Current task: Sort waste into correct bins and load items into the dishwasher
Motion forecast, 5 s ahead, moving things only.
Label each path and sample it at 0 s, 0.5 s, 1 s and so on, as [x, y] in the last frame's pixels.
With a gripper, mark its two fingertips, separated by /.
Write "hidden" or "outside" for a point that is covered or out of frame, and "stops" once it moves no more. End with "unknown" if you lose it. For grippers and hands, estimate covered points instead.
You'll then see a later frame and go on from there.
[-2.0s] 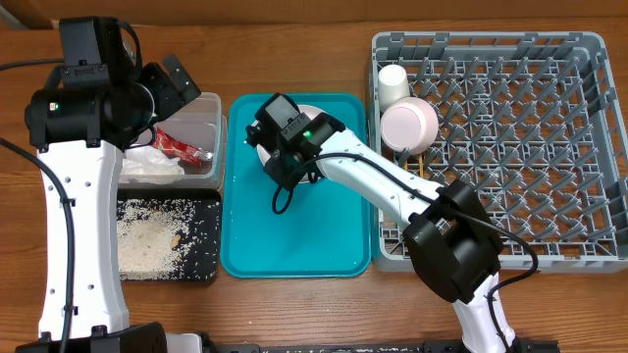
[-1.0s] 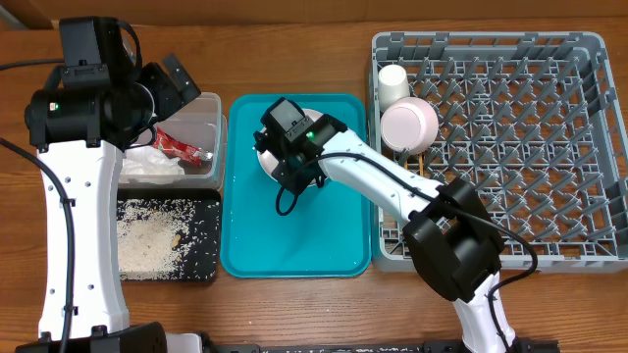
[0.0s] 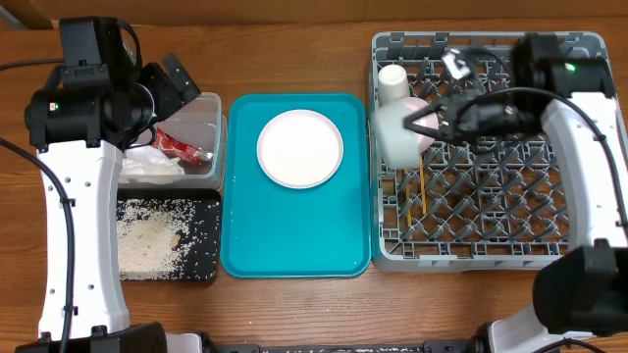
grey bowl: [396, 135] [406, 168] [407, 166] [408, 164] [409, 163] [407, 167] [406, 172] [407, 176] [410, 180] stops
robot's right gripper: [404, 127]/[404, 127] [423, 158]/[423, 158] [432, 159]/[432, 159] [432, 158]/[432, 158] [426, 150]/[426, 150] [411, 156]/[411, 156] [422, 163]/[421, 163] [451, 155]/[448, 160] [472, 149]/[469, 157] [458, 95]/[469, 104] [314, 130]/[334, 122]

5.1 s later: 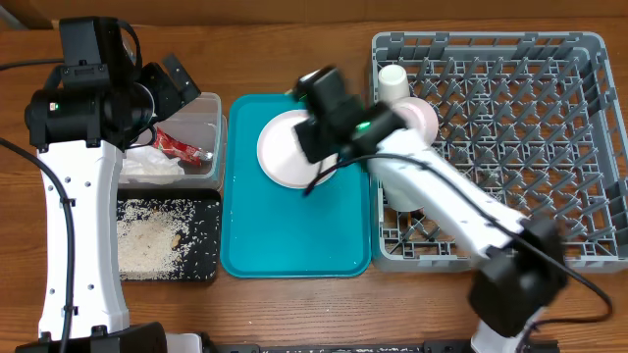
pink plate: [299, 149] [299, 149] [299, 149] [300, 151] [314, 140] [370, 75] [450, 81] [464, 88] [461, 92] [459, 97] [456, 102]
robot's right gripper: [300, 141]/[319, 132] [261, 171]/[272, 160] [262, 178]/[271, 169] [270, 179]/[271, 178] [266, 166]/[266, 166] [361, 81]/[361, 81] [454, 71]/[454, 71] [468, 76]/[468, 76] [465, 79]/[465, 79] stops

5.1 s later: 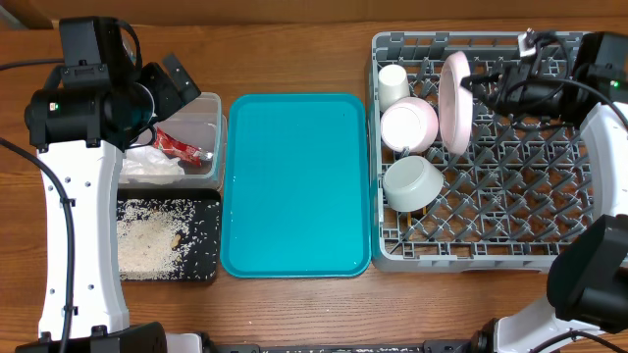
pink plate: [455, 103] [453, 109] [451, 115] [448, 118] stops
robot's right gripper: [461, 85]/[461, 86] [460, 94]/[462, 96] [464, 90]/[470, 95] [472, 66]/[484, 75] [421, 62]/[446, 62] [401, 79]/[455, 70] [403, 78]/[457, 69] [412, 16]/[474, 6] [478, 101]/[548, 90] [464, 180]/[515, 179] [457, 193]/[505, 192]

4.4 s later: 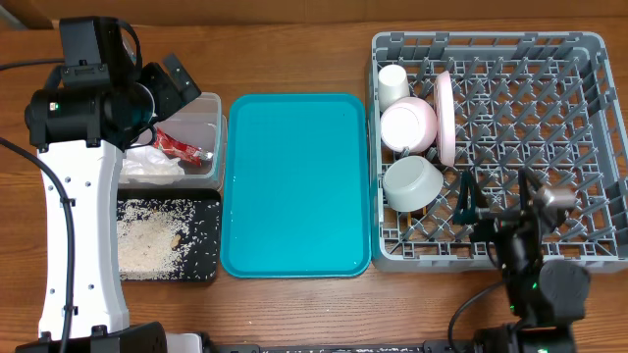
robot's left gripper: [147, 116]/[191, 82] [147, 116]/[191, 82] [147, 116]/[191, 82] [147, 116]/[191, 82] [147, 116]/[191, 82] [167, 120]/[211, 88] [174, 140]/[219, 124] [183, 180]/[224, 172] [178, 202]/[220, 193] [172, 208]/[224, 208] [169, 206]/[224, 209]
robot's right gripper: [466, 174]/[518, 172] [458, 192]/[505, 191] [456, 198]/[503, 197] stops

